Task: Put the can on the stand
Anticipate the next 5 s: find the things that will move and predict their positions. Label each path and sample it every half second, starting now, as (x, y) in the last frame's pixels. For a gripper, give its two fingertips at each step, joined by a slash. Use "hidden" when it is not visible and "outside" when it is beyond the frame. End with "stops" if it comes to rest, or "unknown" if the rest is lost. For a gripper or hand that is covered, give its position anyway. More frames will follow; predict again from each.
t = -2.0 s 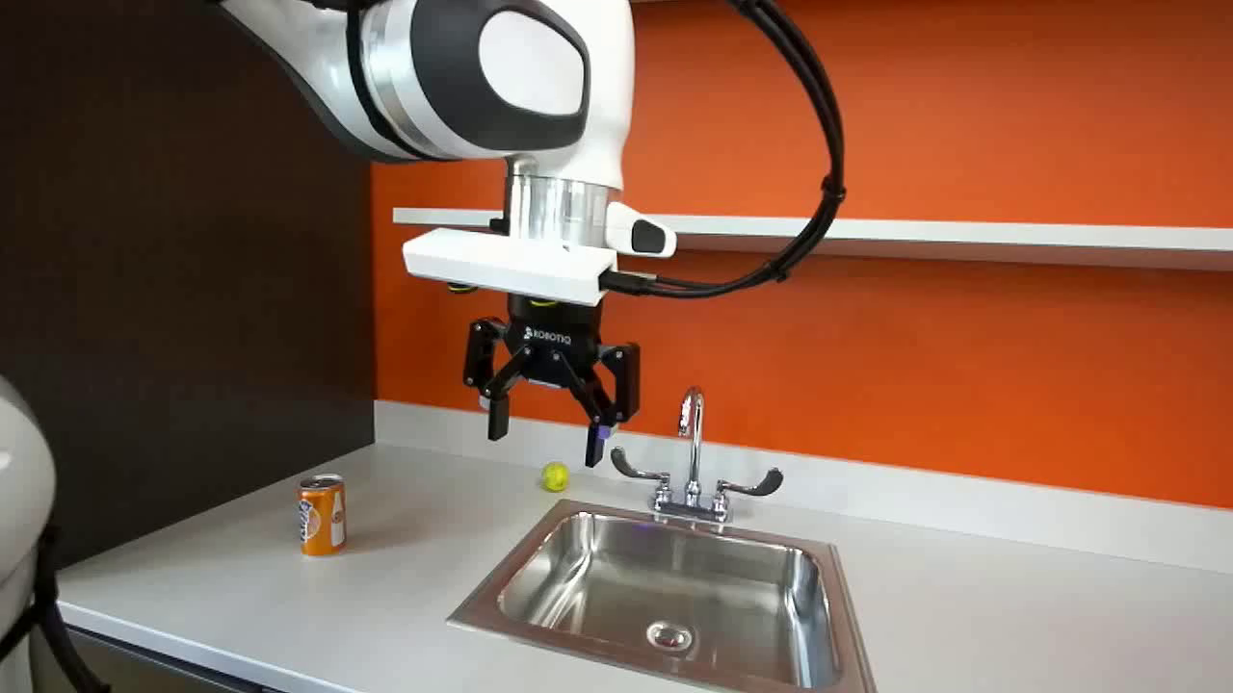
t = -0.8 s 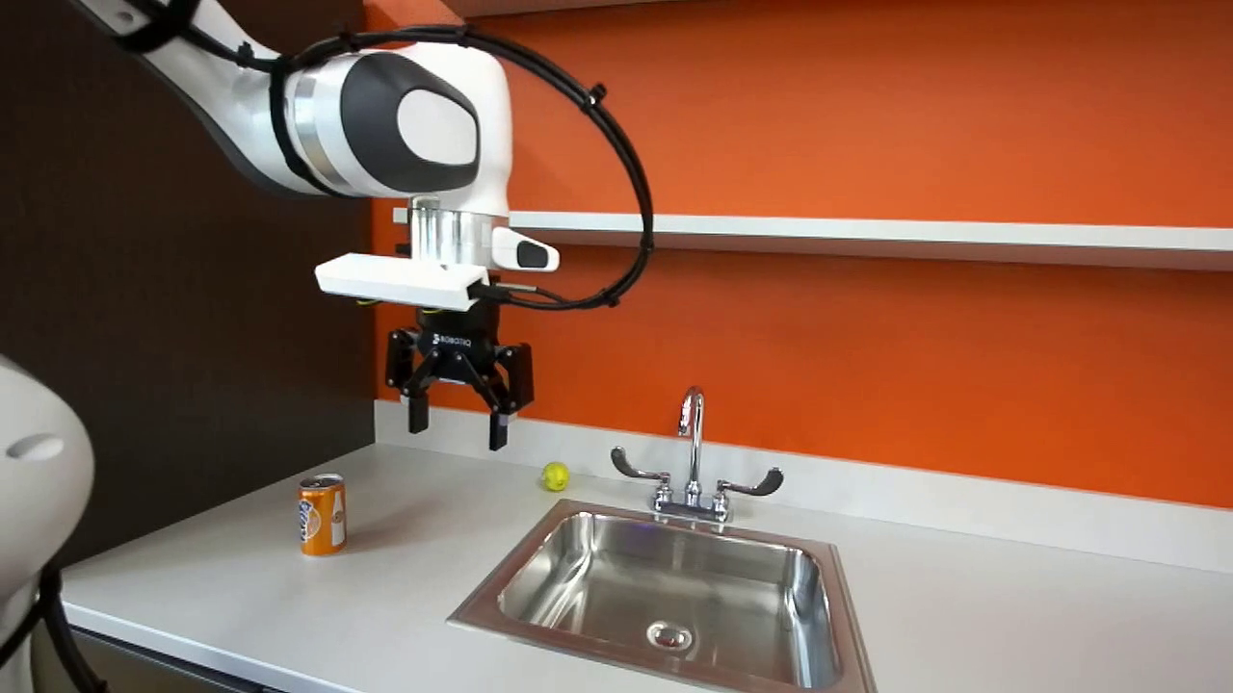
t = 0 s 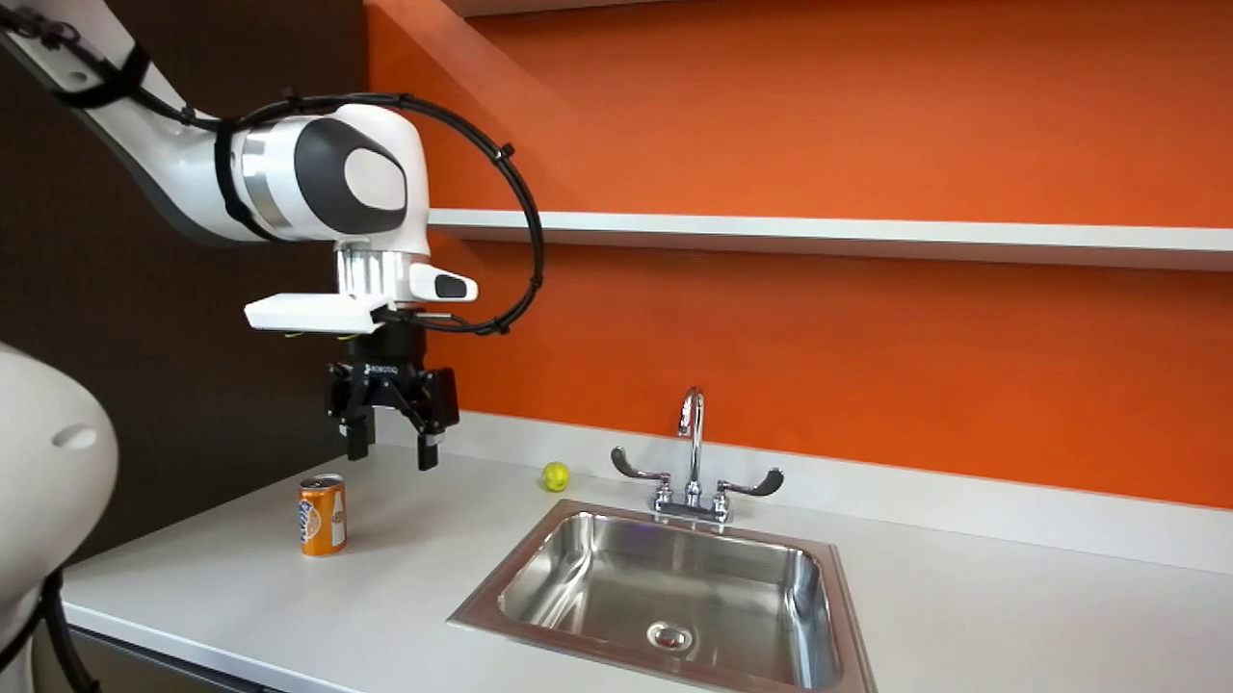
gripper: (430, 466)/(361, 460) (394, 490)/(325, 481) (368, 505)/(299, 496) (339, 516)/(269, 508) (317, 511)/(249, 504) (315, 511)/(251, 503) (305, 521)/(240, 513) (292, 523)/(225, 517) (292, 524)/(228, 516) (303, 515)/(241, 507) (318, 507)/(259, 500)

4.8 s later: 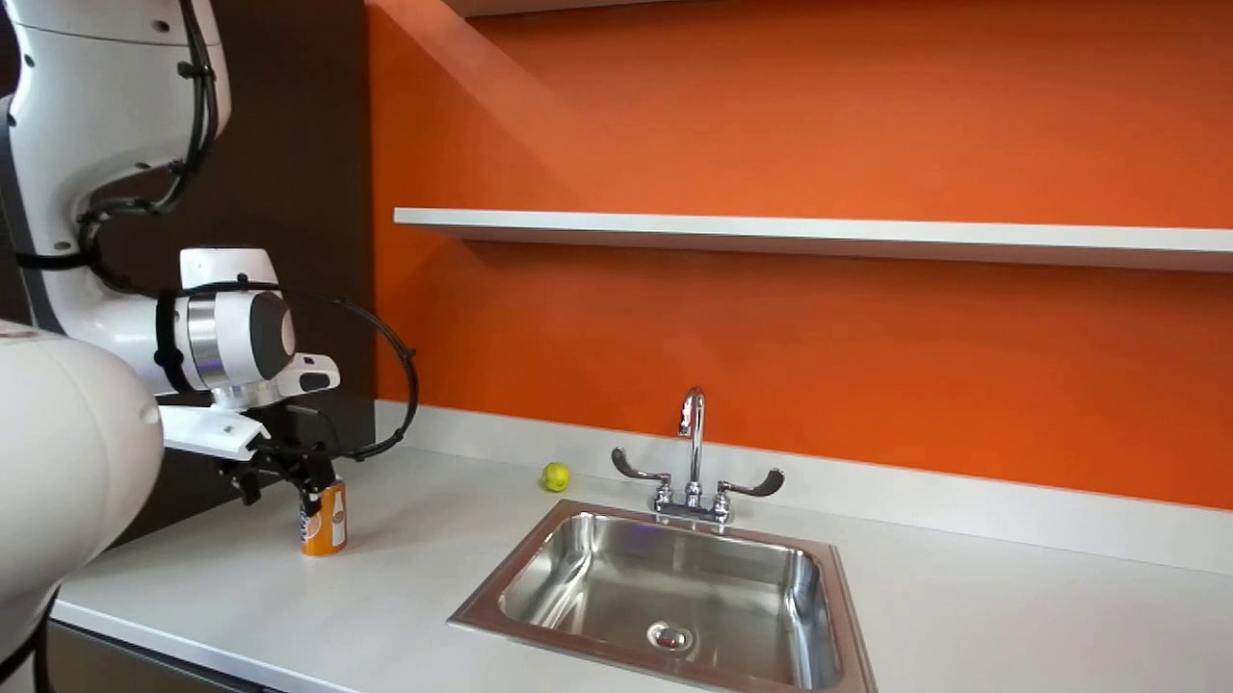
orange soda can: (322, 516) (322, 516) (322, 516) (322, 516) (322, 516) (321, 515) (332, 513) (355, 501) (375, 478) (396, 448) (417, 327)
gripper: (313, 510)/(253, 502) (321, 504)/(263, 496) (327, 500)/(269, 494) (330, 501)/(273, 496) (333, 504)/(277, 499) (336, 507)/(287, 502) (341, 509)/(306, 505) (381, 499)/(348, 494) (399, 490)/(367, 483) (415, 449)/(378, 444) (438, 326)/(398, 324)

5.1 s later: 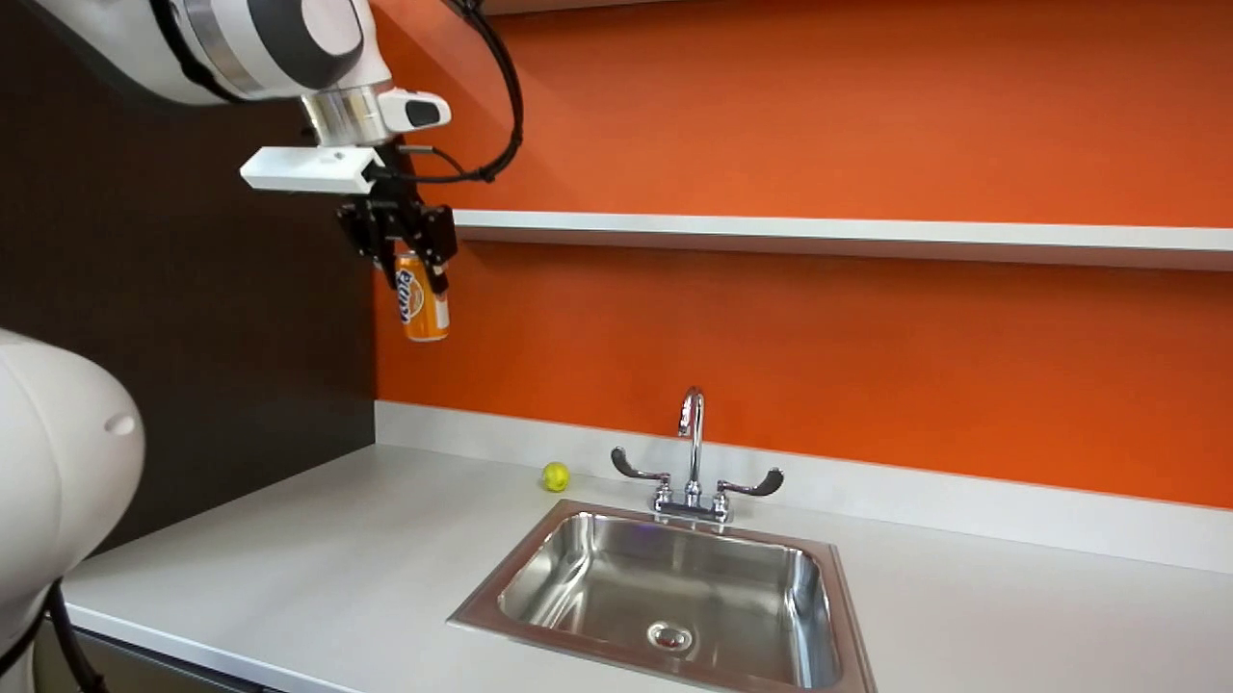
orange soda can: (422, 295) (444, 201) (463, 152) (483, 146) (499, 148) (513, 159) (528, 172) (541, 181) (546, 184) stops
gripper: (442, 292)/(402, 290) (465, 189)/(426, 186) (481, 140)/(443, 139) (502, 140)/(468, 139) (516, 140)/(483, 142) (530, 150)/(498, 153) (543, 167)/(512, 170) (555, 173)/(525, 177) (568, 172)/(527, 177) (574, 161)/(529, 167) (564, 153)/(516, 161)

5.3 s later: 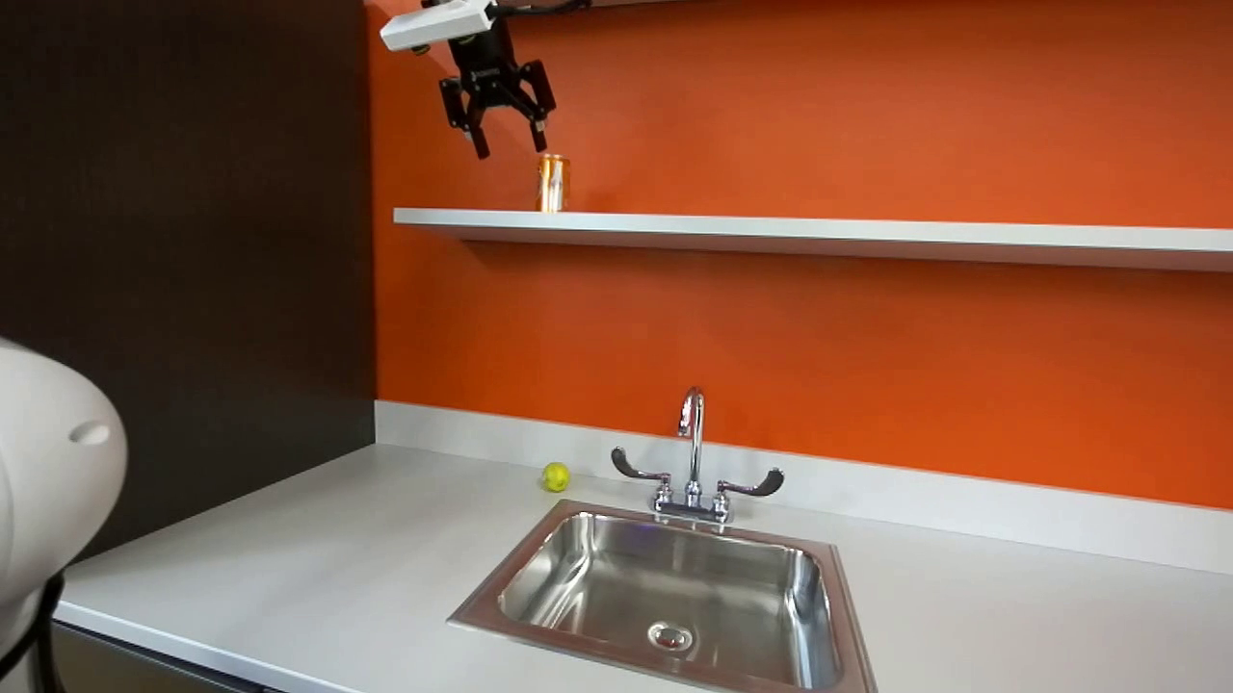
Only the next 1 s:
gripper: (543, 150)/(489, 158) (530, 191)/(465, 195) (522, 279)/(450, 285)

